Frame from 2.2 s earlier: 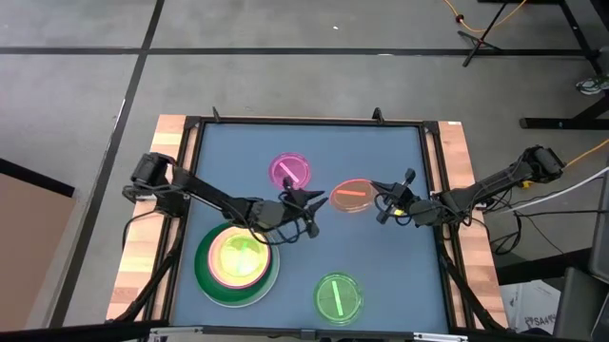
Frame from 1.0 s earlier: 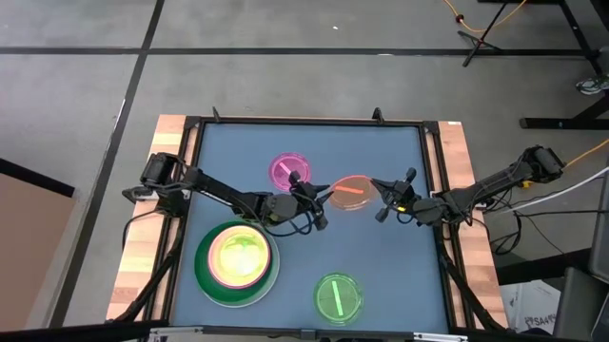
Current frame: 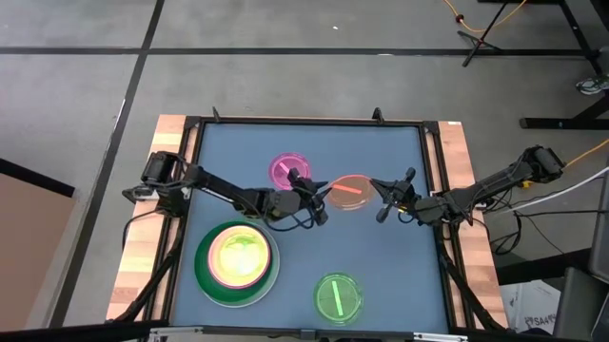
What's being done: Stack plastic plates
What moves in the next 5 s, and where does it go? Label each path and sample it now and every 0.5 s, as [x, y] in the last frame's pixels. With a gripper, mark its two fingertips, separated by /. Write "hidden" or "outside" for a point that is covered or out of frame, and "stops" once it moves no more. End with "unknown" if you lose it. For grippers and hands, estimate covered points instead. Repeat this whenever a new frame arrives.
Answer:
translucent orange plate: [351, 193] [351, 193] [350, 194] [350, 196] [340, 224] [311, 246] [254, 260] [241, 258] stops
robot's left gripper: [329, 183]/[332, 187] [330, 186]/[332, 188] [331, 187]/[331, 187] [330, 187]/[331, 187] [326, 200]/[326, 200] [305, 232]/[305, 232] [249, 240]/[249, 240] [228, 238]/[228, 238] [233, 236]/[233, 236] stops
robot's right gripper: [371, 180]/[371, 180] [371, 180]/[371, 180] [370, 181]/[371, 180] [367, 185]/[371, 180] [362, 202]/[363, 194] [361, 207]/[362, 199] stops

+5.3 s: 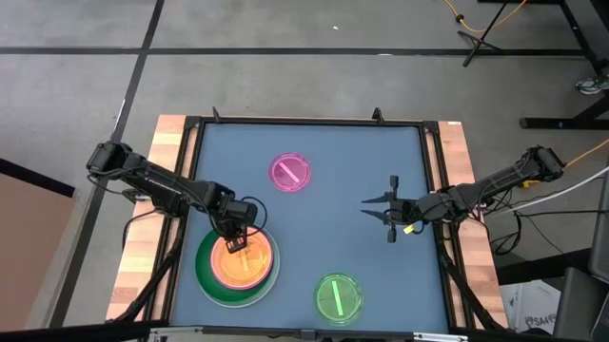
robot's left gripper: [237, 238]/[237, 239] [236, 237]/[238, 240] [235, 235]/[239, 242] [234, 237]/[238, 244] [235, 237]/[239, 243] [246, 231]/[251, 237] [269, 192]/[275, 195] [258, 145]/[266, 147] [268, 149]/[276, 150] [269, 162]/[277, 163] [271, 164]/[278, 166]

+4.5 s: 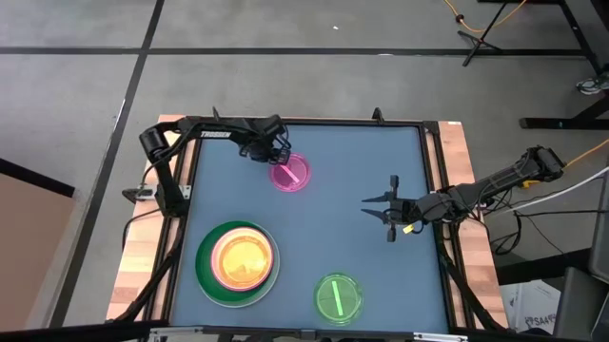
translucent magenta plate: [289, 172] [289, 172] [289, 172] [290, 172] [294, 174] [298, 176] [304, 182] [312, 199] [312, 219] [305, 239] [272, 258]
robot's left gripper: [269, 162]/[277, 163] [271, 164]/[278, 166] [271, 164]/[278, 166] [273, 165]/[276, 166] [274, 164]/[276, 165] [278, 162]/[278, 162] [286, 171]/[286, 171] [297, 184]/[297, 184] [299, 200]/[299, 200] [298, 217]/[298, 217] [279, 234]/[279, 234]

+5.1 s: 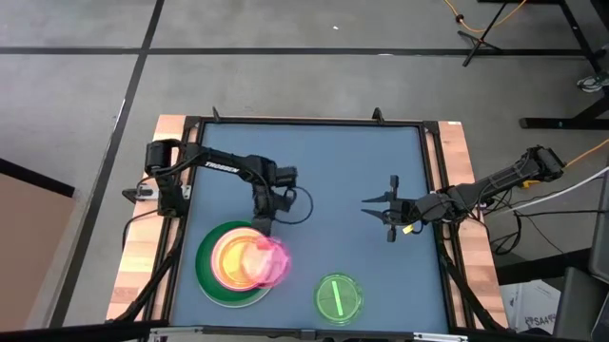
translucent magenta plate: [265, 261] [243, 255] [238, 254] [238, 255] [240, 255] stops
robot's left gripper: [270, 236]/[270, 236] [252, 233]/[252, 233] [250, 233]/[250, 233] [250, 235]/[250, 235] [250, 234]/[249, 236] [248, 233]/[248, 236] [248, 232]/[248, 235] [267, 239]/[266, 243] [281, 243]/[280, 247] [282, 242]/[281, 247] [279, 249]/[278, 253]
robot's right gripper: [362, 209]/[362, 202] [362, 209]/[362, 202] [362, 209]/[362, 202] [362, 209]/[362, 202] [362, 209]/[362, 202] [362, 209]/[362, 202] [362, 209]/[362, 202] [362, 212]/[362, 205] [357, 237]/[355, 229] [346, 262]/[344, 256] [349, 272]/[348, 266]

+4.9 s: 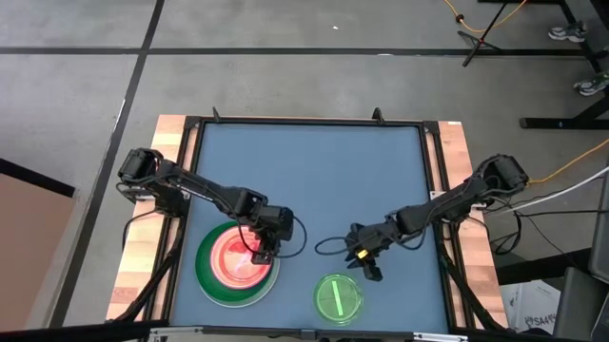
translucent green plate: [338, 298] [338, 298] [338, 298] [339, 299] [339, 299] [339, 299] [346, 302] [340, 288] [326, 264] [316, 248] [312, 240]
robot's left gripper: [280, 247]/[279, 251] [279, 251]/[277, 255] [279, 249]/[278, 253] [280, 249]/[278, 253] [280, 249]/[279, 253] [280, 249]/[279, 253] [280, 249]/[279, 253] [286, 245]/[285, 249] [301, 231]/[302, 235] [302, 223]/[303, 227] [300, 218]/[302, 223]
robot's right gripper: [348, 269]/[346, 263] [354, 280]/[353, 274] [353, 278]/[353, 272] [351, 280]/[351, 274] [350, 281]/[350, 275] [350, 281]/[350, 276] [350, 278]/[350, 278] [343, 266]/[343, 266] [328, 238]/[328, 238] [320, 221]/[320, 221] [318, 218]/[318, 218]

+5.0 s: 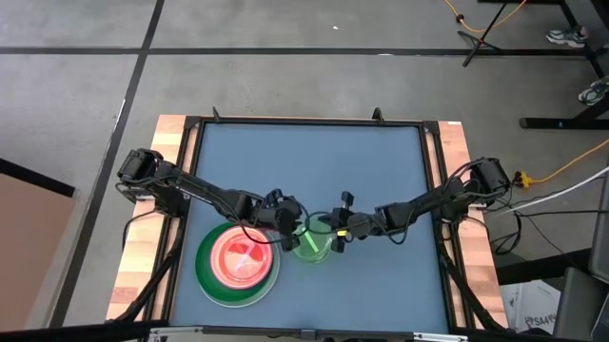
translucent green plate: [312, 240] [310, 237] [310, 237] [310, 237] [309, 237] [307, 239] [296, 251] [285, 263] [263, 264] [240, 256] [240, 257]
robot's left gripper: [300, 218]/[302, 223] [295, 219]/[297, 223] [293, 225]/[295, 229] [293, 225]/[294, 229] [293, 227]/[293, 227] [294, 227]/[294, 227] [294, 231]/[294, 231] [288, 244]/[288, 244] [251, 245]/[251, 245] [229, 240]/[229, 240] [236, 238]/[236, 238]
robot's right gripper: [318, 218]/[318, 218] [318, 216]/[318, 216] [317, 215]/[317, 215] [317, 215]/[317, 215] [317, 216]/[317, 216] [317, 218]/[318, 214] [316, 225]/[317, 219] [325, 222]/[324, 215] [340, 211]/[339, 204] stops

